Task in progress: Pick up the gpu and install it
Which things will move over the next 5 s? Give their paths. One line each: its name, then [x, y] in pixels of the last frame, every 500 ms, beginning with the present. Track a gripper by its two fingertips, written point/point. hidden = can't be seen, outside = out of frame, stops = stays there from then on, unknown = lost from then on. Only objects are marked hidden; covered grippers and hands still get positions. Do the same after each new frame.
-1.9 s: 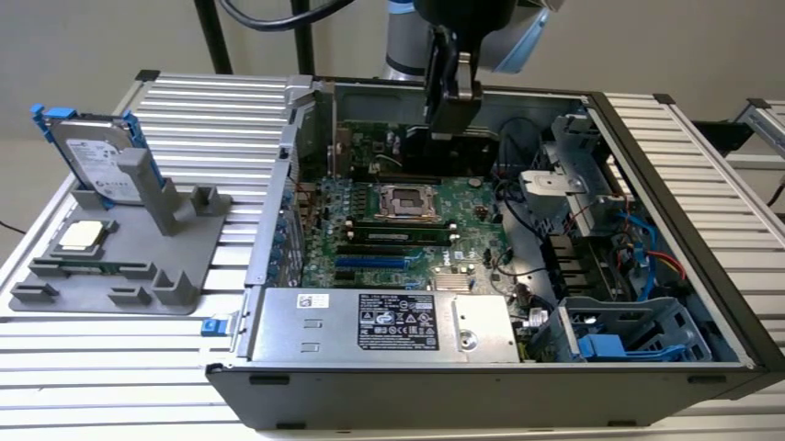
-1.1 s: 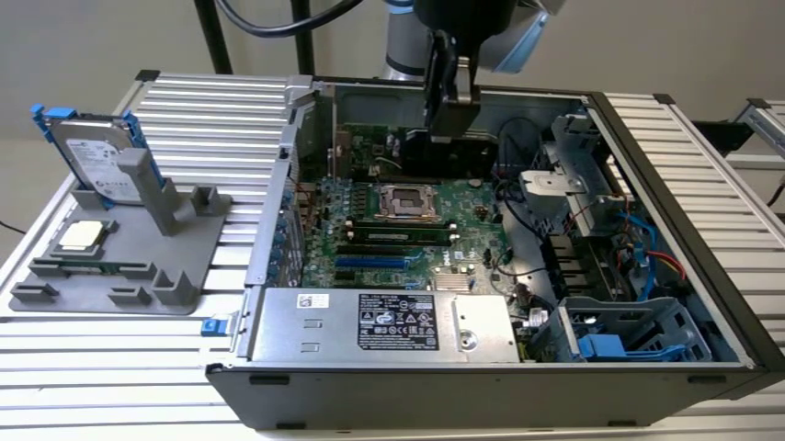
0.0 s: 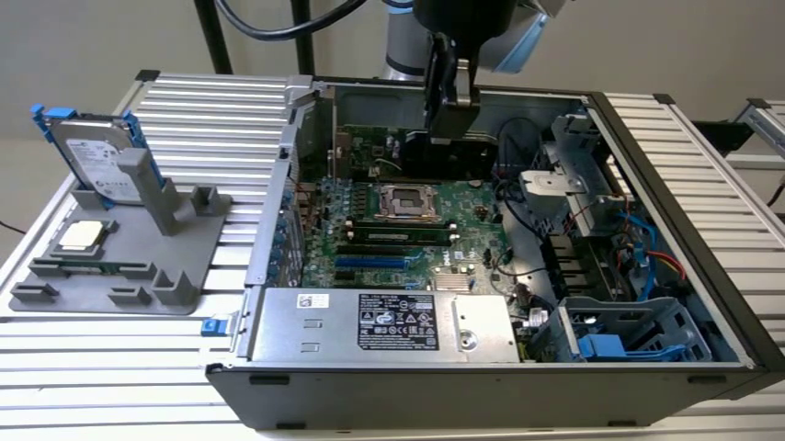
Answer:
graphics card with black cooler: [415, 153] [415, 155] [414, 158] [413, 162] [413, 163] stops
gripper: [432, 152]/[432, 152] [432, 154]/[432, 154] [431, 158]/[431, 158] [430, 161]/[430, 161] [430, 163]/[430, 163] [430, 164]/[430, 164] stops

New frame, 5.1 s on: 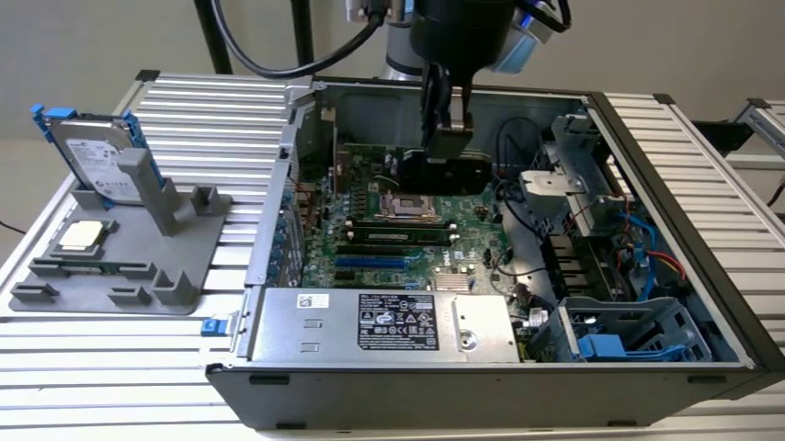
graphics card with black cooler: [412, 169] [412, 171] [412, 173] [412, 174] [412, 176] [411, 178] [411, 179] [411, 181] stops
gripper: [429, 169]/[429, 169] [428, 171]/[428, 171] [428, 173]/[428, 173] [428, 175]/[428, 175] [427, 177]/[427, 177] [427, 178]/[427, 178] [427, 180]/[427, 180] [426, 182]/[426, 182] stops

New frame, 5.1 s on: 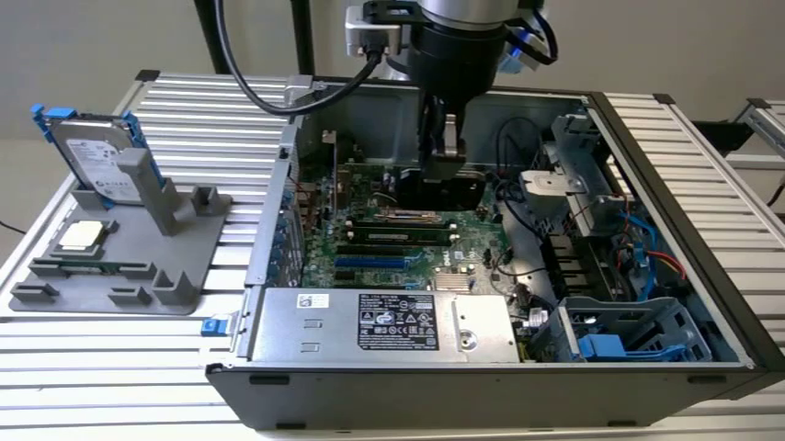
graphics card with black cooler: [410, 186] [409, 188] [409, 190] [409, 192] [408, 193] [408, 195] [408, 196] [408, 198] stops
gripper: [425, 187]/[425, 187] [425, 189]/[425, 189] [424, 190]/[424, 190] [424, 192]/[424, 192] [424, 194]/[424, 194] [423, 195]/[423, 195] [423, 197]/[423, 197] stops

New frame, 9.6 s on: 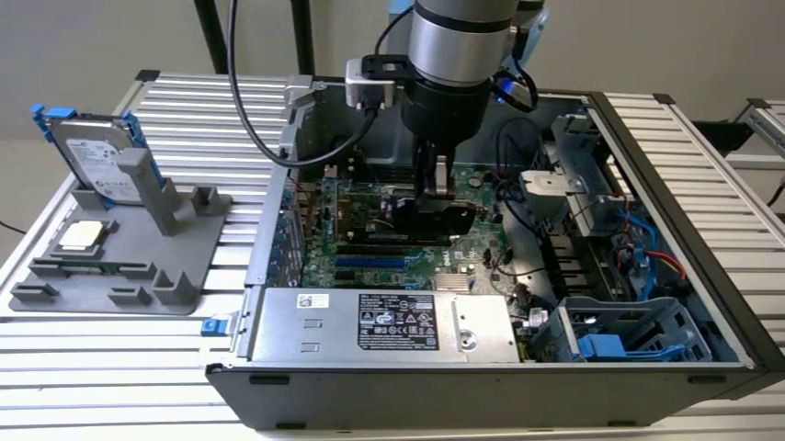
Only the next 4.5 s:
graphics card with black cooler: [405, 214] [405, 215] [403, 217] [401, 219] [398, 223] [396, 226] [393, 227] [391, 229] stops
gripper: [420, 214]/[420, 214] [419, 215]/[419, 215] [417, 216]/[417, 216] [415, 219]/[415, 219] [413, 221]/[413, 221] [411, 224]/[411, 224] [409, 227]/[409, 227] [406, 229]/[406, 229] [403, 230]/[403, 230] [399, 231]/[399, 231]

